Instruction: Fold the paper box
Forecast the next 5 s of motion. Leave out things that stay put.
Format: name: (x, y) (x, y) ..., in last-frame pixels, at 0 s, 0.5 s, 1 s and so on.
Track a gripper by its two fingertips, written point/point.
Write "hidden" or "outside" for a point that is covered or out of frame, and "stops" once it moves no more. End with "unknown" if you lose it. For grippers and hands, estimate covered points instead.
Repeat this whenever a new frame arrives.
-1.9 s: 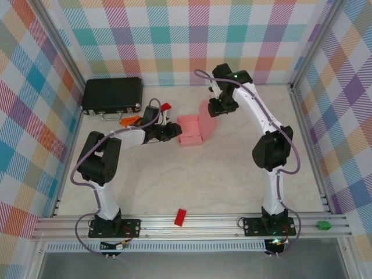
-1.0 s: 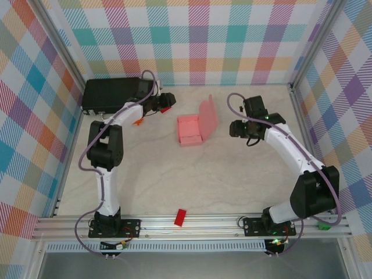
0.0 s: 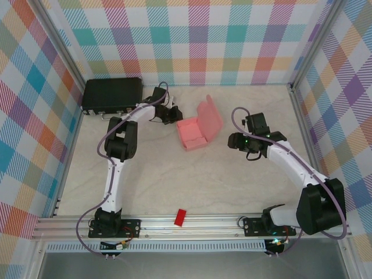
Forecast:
robot's left gripper: (181, 120)/(183, 119) (183, 140)/(184, 139) (176, 142)/(178, 141) (171, 134)/(176, 132) (168, 133)/(172, 131) (170, 133)/(174, 131) stops
robot's right gripper: (231, 142)/(242, 145) (226, 150)/(235, 153) (222, 139)/(231, 141) (220, 126)/(227, 125) (217, 127)/(223, 127) (216, 130)/(219, 130) (217, 131)/(218, 131) (218, 132)/(218, 131) (219, 131)/(220, 131) stops

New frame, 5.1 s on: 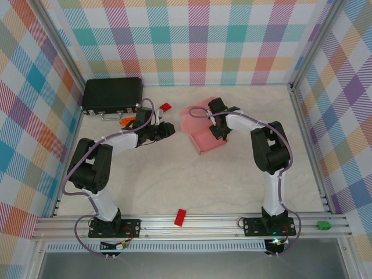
robot's left gripper: (170, 131)/(174, 130) (170, 131)/(174, 130) (170, 131)/(173, 130) (170, 131)/(173, 130) (170, 132)/(174, 130) (171, 132)/(174, 130) (171, 132)/(174, 130) (171, 133)/(176, 131) (177, 128)/(183, 129) (182, 125)/(185, 126) (183, 127)/(183, 127)
robot's right gripper: (221, 133)/(223, 132) (222, 132)/(224, 131) (222, 133)/(225, 132) (220, 137)/(227, 133) (220, 136)/(227, 133) (224, 139)/(228, 137) (225, 139)/(228, 139) (223, 140)/(225, 140) (222, 141)/(224, 140) stops

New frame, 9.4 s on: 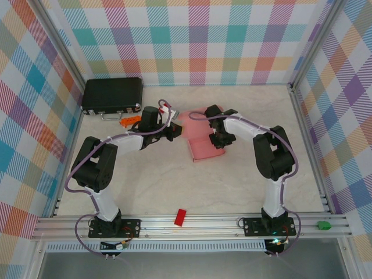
pink paper box: (203, 132) (204, 130) (206, 128) (207, 127) (206, 127) (206, 127) (206, 127) (206, 127) (206, 127) (205, 127) (205, 124)
robot's left gripper: (183, 128)/(183, 128) (183, 128)/(183, 128) (186, 125)/(186, 125) (186, 120)/(187, 121) (181, 119)/(188, 124) (178, 118)/(186, 122) (181, 114)/(187, 117) (182, 118)/(186, 119) (184, 118)/(186, 119) (185, 119)/(186, 119) (187, 116)/(187, 116)
robot's right gripper: (220, 146)/(225, 144) (220, 144)/(226, 142) (221, 134)/(230, 133) (232, 126)/(242, 126) (229, 126)/(238, 124) (227, 119)/(234, 115) (224, 117)/(229, 114) (224, 119)/(227, 116) (223, 118)/(225, 117) stops

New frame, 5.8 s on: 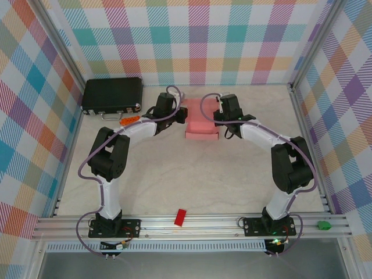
pink paper box: (202, 119) (202, 122) (204, 120) (207, 120) (210, 124) (210, 124) (211, 124) stops
robot's left gripper: (186, 111)/(186, 111) (185, 113)/(185, 114) (185, 116)/(185, 116) (189, 118)/(189, 118) stops
robot's right gripper: (220, 113)/(221, 113) (219, 114)/(221, 113) (217, 121)/(228, 119) (229, 124)/(238, 123) (226, 124)/(232, 123) (225, 129)/(230, 128) (225, 130)/(230, 129) (227, 133)/(231, 132) (229, 133)/(235, 133) (229, 135)/(235, 134) (228, 137)/(231, 137)

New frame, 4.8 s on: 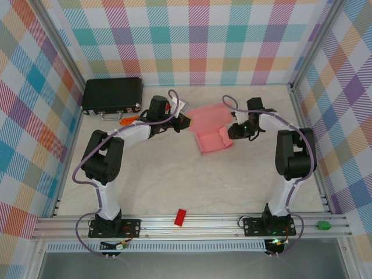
robot's right gripper: (229, 136)/(232, 136) (229, 138)/(230, 138) (229, 137)/(230, 137) (228, 138)/(229, 137) (227, 137)/(228, 137) (226, 139)/(228, 138) (228, 141)/(230, 140) (230, 141)/(232, 140) (227, 142)/(230, 141) (223, 143)/(229, 141) (224, 141)/(230, 139)

